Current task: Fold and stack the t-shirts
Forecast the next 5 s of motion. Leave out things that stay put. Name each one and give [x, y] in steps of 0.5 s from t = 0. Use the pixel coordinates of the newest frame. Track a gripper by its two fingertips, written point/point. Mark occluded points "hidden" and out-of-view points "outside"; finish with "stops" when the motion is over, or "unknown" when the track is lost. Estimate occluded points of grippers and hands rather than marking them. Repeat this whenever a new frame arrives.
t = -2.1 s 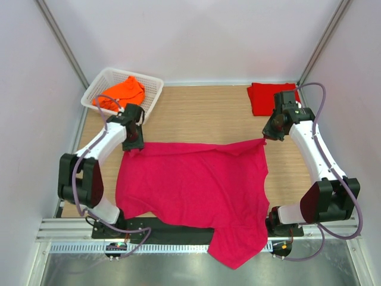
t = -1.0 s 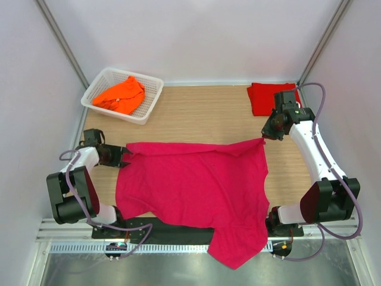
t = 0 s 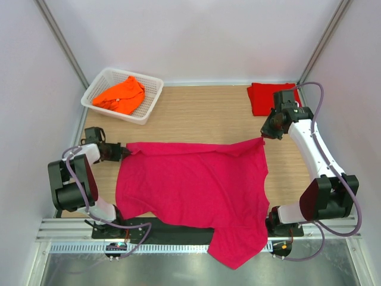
pink t-shirt: [199, 191] [199, 182] [206, 149] [211, 130] [202, 143] [197, 170] [198, 182] [199, 183] [199, 182] [199, 185] [199, 188]
robot's left gripper: [130, 153]/[130, 153] [121, 132]/[121, 132] [108, 105]/[108, 105] [83, 72]/[83, 72] [25, 78]/[25, 78] [64, 79]/[64, 79] [111, 130]/[111, 130] [122, 126]/[122, 126] [125, 126]/[125, 126] [124, 137]/[124, 137] [120, 145]/[120, 145]
robot's right gripper: [264, 136]/[264, 136] [269, 112]/[269, 112] [299, 67]/[299, 67] [341, 48]/[341, 48] outside [357, 40]/[357, 40] [276, 94]/[276, 94] [259, 109]/[259, 109] [262, 106]/[262, 106] [268, 127]/[268, 127] [268, 144]/[268, 144]

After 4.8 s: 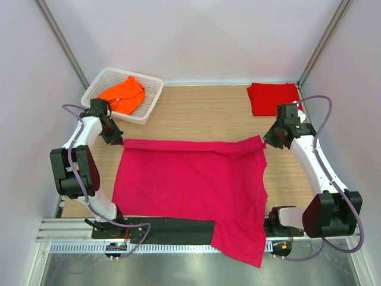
robot's left gripper: [122, 143]/[122, 143] [119, 147]/[119, 147] [125, 136]/[125, 136] [129, 130]/[129, 130] [130, 128]/[130, 128] [127, 141]/[127, 141] [124, 144]/[124, 144] [122, 146]/[122, 146] [122, 155]/[122, 155] [121, 156]/[121, 156] [118, 158]/[122, 157]
robot's right gripper: [267, 141]/[267, 141] [267, 151]/[267, 151] [269, 141]/[269, 141] [267, 134]/[267, 134] [265, 135]/[265, 135] [265, 159]/[265, 159] [269, 167]/[269, 167] [270, 171]/[270, 171] [269, 178]/[269, 178] [267, 183]/[267, 183] [262, 184]/[266, 186]

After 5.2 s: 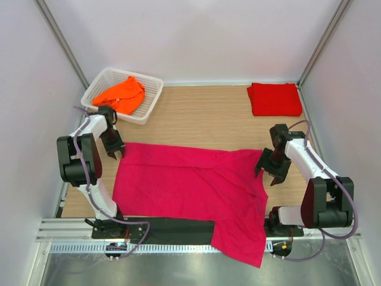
pink t-shirt: [197, 192] [197, 192] [198, 192] [204, 171] stops
robot's left gripper: [117, 158]/[123, 156] [124, 142]/[128, 140] [134, 148]/[136, 147] [133, 142]/[135, 141] [134, 145]/[135, 144] [146, 154]/[148, 153] [143, 157]/[145, 156] [146, 154]/[147, 154] [146, 155]/[147, 155] [147, 157]/[149, 157] [144, 158]/[145, 157]
robot's right gripper: [257, 177]/[271, 184] [255, 149]/[269, 155] [257, 149]/[258, 149] [252, 119]/[254, 120] [256, 125]/[267, 128] [244, 150]/[254, 152] [244, 158]/[251, 160] [248, 146]/[250, 146] [242, 132]/[251, 133] [238, 157]/[249, 158] [242, 146]/[246, 146]

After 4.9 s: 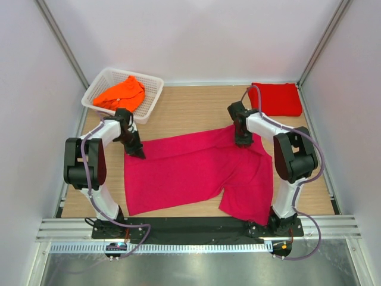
robot's left gripper: [144, 158]/[145, 157] [144, 158]/[145, 158] [144, 158]/[145, 158] [134, 158]/[136, 157] [133, 160]/[134, 159] [130, 164]/[133, 163] [130, 166]/[134, 164] [130, 166]/[134, 164] [130, 166]/[134, 164] [129, 154]/[133, 152] [135, 146]/[138, 144]
robot's right gripper: [242, 147]/[246, 147] [237, 130]/[246, 130] [242, 135]/[252, 140] [240, 134]/[247, 138] [242, 134]/[243, 134] [244, 138]/[244, 138] [251, 154]/[251, 154] [256, 152]/[256, 152] [252, 161]/[258, 167] [255, 118]/[262, 121] [251, 120]/[258, 123]

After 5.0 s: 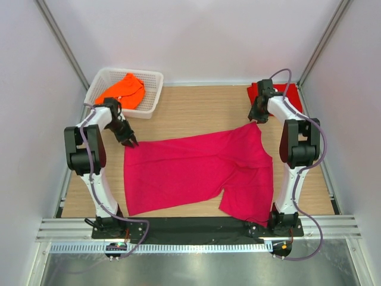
pink t-shirt: [205, 172] [205, 172] [205, 172] [205, 172] [203, 169] [190, 156] [188, 154] stops
robot's left gripper: [135, 147]/[138, 145] [136, 150]/[139, 148] [131, 152]/[135, 149] [136, 154]/[138, 152] [138, 161]/[140, 160] [121, 147]/[124, 145] [116, 144]/[120, 141] [127, 164]/[130, 161] [125, 171]/[128, 167] [123, 184]/[127, 178] [116, 194]/[118, 187]
robot's right gripper: [252, 120]/[258, 123] [262, 129]/[262, 129] [262, 124]/[262, 124] [257, 115]/[271, 118] [230, 148]/[244, 148] [210, 127]/[222, 127] [228, 126]/[246, 125] [255, 179]/[268, 184] [253, 179]/[264, 185] [255, 183]/[259, 185] [256, 183]/[257, 183]

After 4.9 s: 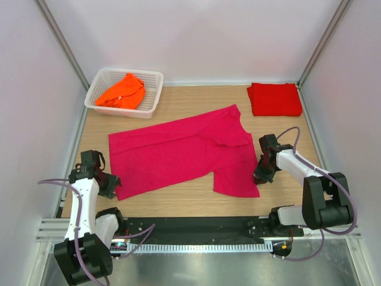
pink t-shirt: [188, 153] [188, 153] [188, 153] [189, 153] [188, 149] [184, 140] [182, 139] stops
robot's left gripper: [116, 194]/[119, 186] [118, 204]/[121, 196] [119, 201]/[121, 196] [119, 195]/[119, 195] [116, 181]/[116, 181] [110, 162]/[110, 162] [111, 157]/[111, 157] [112, 155]/[112, 155] [112, 155]/[112, 155] [109, 154]/[113, 150] [119, 151]/[124, 146]
robot's right gripper: [256, 183]/[257, 183] [256, 183]/[256, 183] [257, 183]/[257, 183] [263, 174]/[264, 174] [260, 150]/[260, 150] [250, 124]/[250, 125] [241, 116]/[241, 116] [237, 110]/[237, 110] [237, 108]/[237, 108] [235, 112]/[235, 112] [235, 107]/[245, 113]

